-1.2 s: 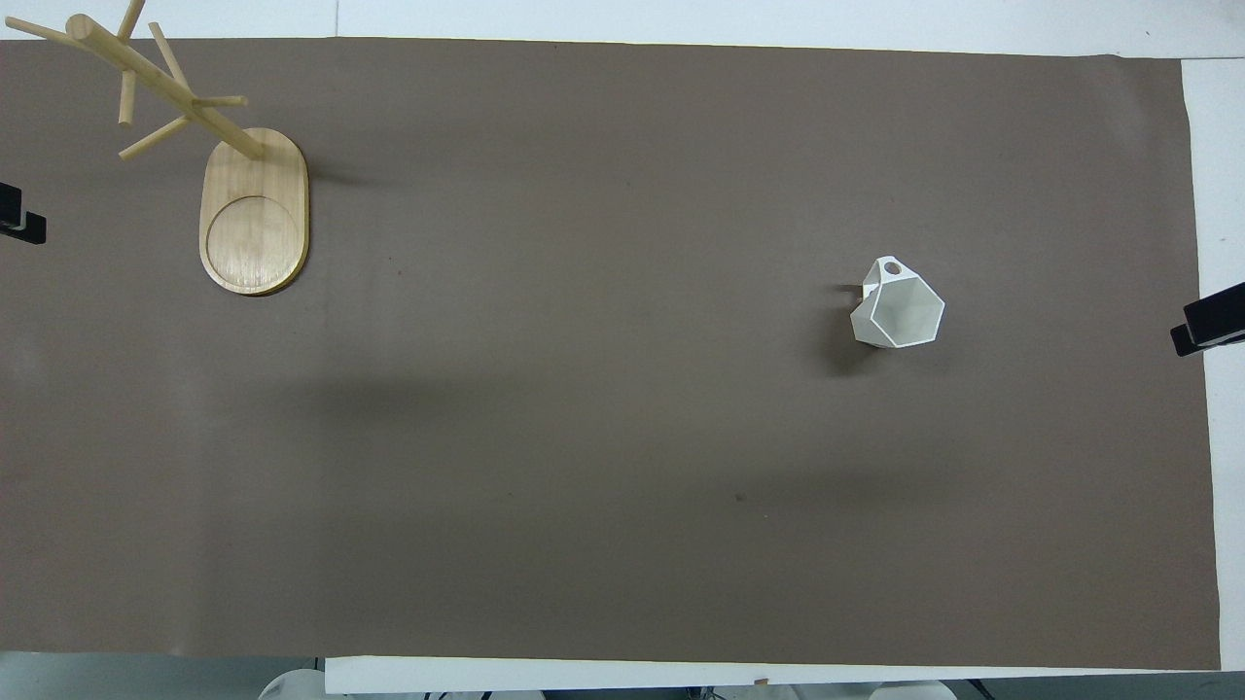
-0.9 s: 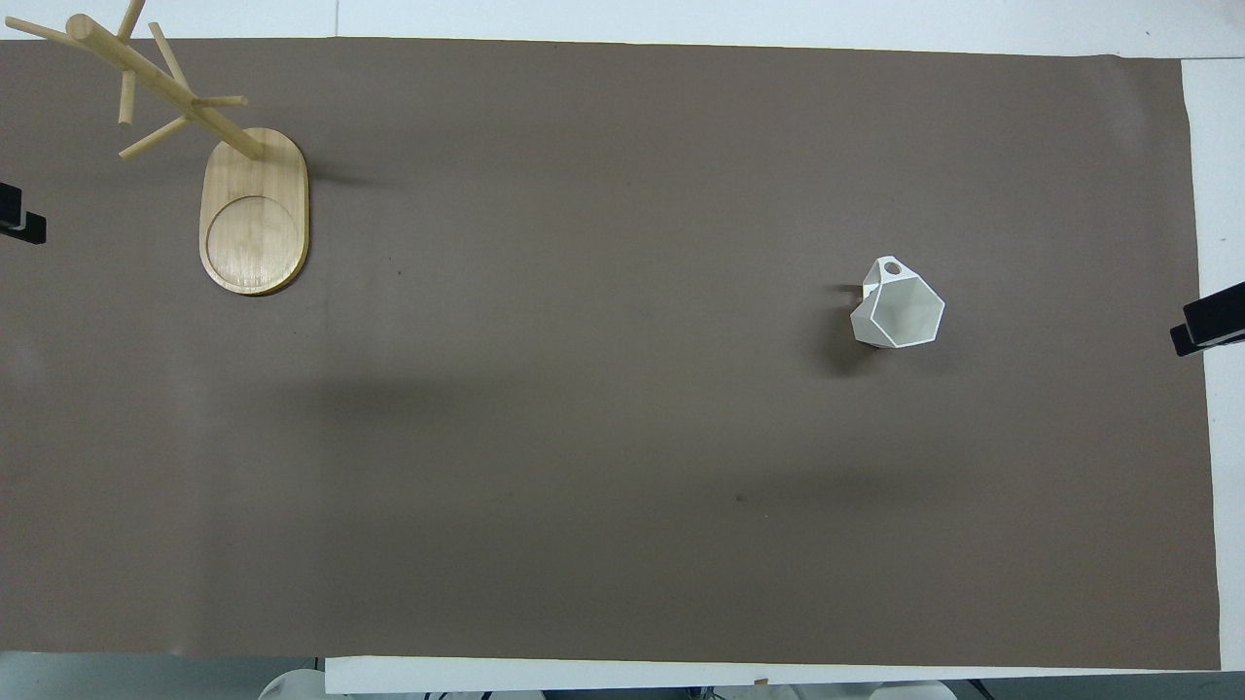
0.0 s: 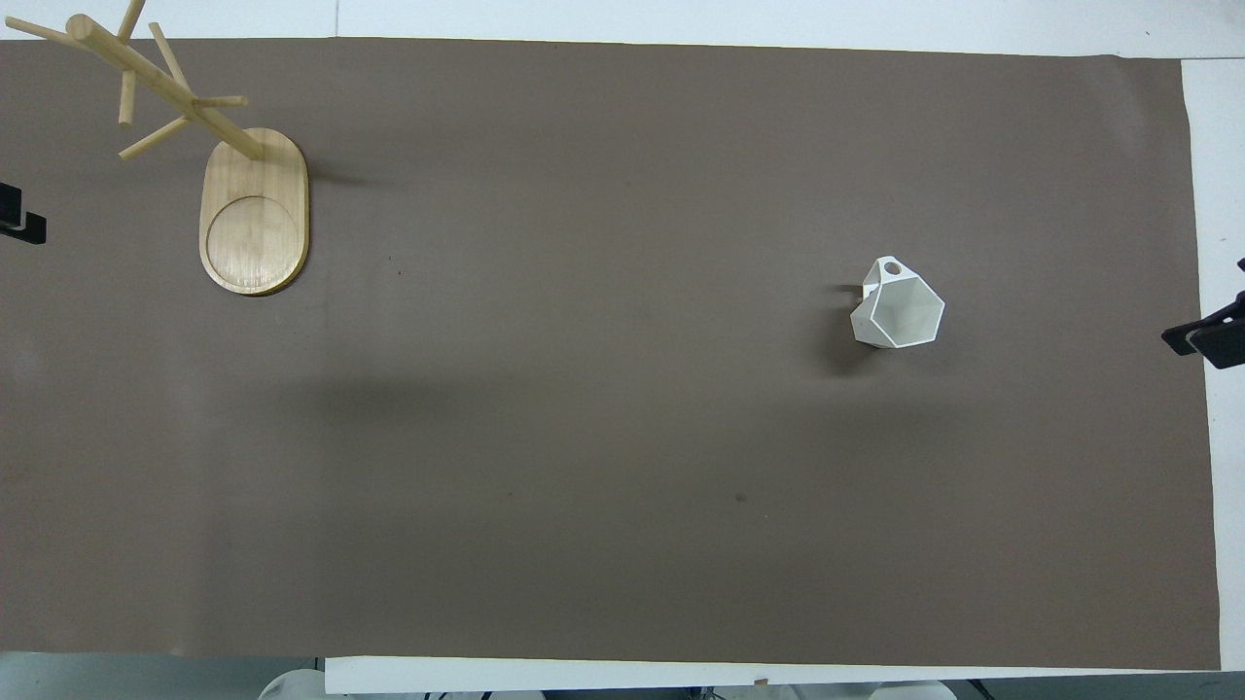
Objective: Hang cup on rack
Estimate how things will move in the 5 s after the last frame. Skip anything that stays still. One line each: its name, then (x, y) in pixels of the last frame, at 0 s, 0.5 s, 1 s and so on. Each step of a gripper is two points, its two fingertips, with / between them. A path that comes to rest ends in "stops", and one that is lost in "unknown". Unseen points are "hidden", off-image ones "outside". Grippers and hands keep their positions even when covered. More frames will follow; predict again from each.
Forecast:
white hexagonal cup: (897, 305) (897, 305) (897, 305) (897, 305) (897, 305) (897, 305) (896, 305) (886, 305) (759, 269) (585, 267) (497, 288)
robot's left gripper: (27, 229)/outside (27, 229)/outside (27, 229)/outside (27, 229)/outside (27, 229)/outside (27, 229)/outside (27, 229)/outside (27, 229)/outside (27, 229)/outside (69, 232)/outside (403, 248)/(314, 288)
robot's right gripper: outside/(1175, 340) (1161, 249)/(1158, 327) (1023, 266)/(1037, 338) (932, 276)/(943, 346) (907, 277)/(918, 347) (889, 277)/(898, 346) (868, 286)/(878, 355) (852, 295)/(860, 350) (741, 238)/(747, 299) (552, 255)/(550, 316) (483, 284)/(474, 345)

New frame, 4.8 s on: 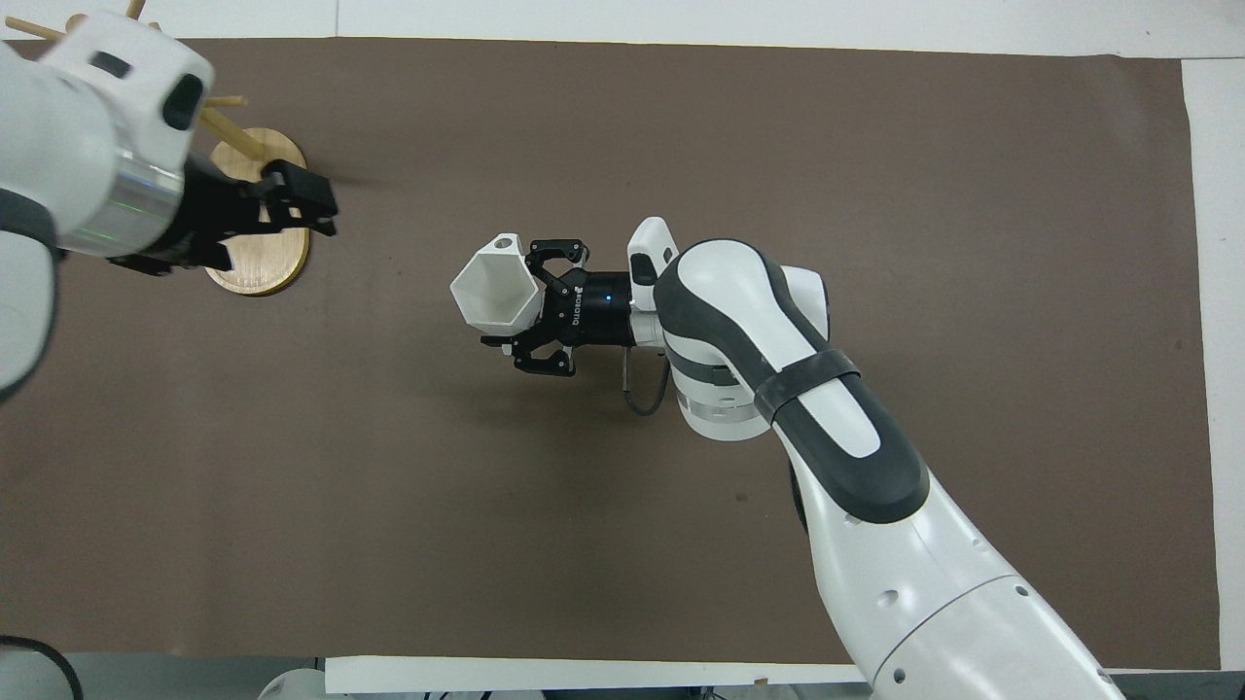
white hexagonal cup: (498, 288) (496, 290) (496, 290) (498, 286) (498, 277) (456, 165) (352, 125) (284, 115) (291, 117) (271, 124) (250, 131)
robot's left gripper: (319, 222)/(224, 256) (440, 276)/(358, 320) (470, 283)/(405, 324) (462, 307)/(457, 310) (462, 294)/(460, 295) (418, 196)/(416, 198) (330, 147)/(329, 149) (264, 153)/(263, 155) (265, 144)/(264, 146) (252, 151)/(251, 153) (230, 161)/(225, 171)
robot's right gripper: (490, 277)/(482, 338) (489, 278)/(480, 338) (490, 278)/(481, 338) (487, 281)/(478, 341) (523, 249)/(510, 323) (753, 197)/(755, 271) (973, 190)/(978, 269) (1129, 208)/(1104, 293) outside/(1177, 294) outside/(1176, 305) outside/(1179, 323)

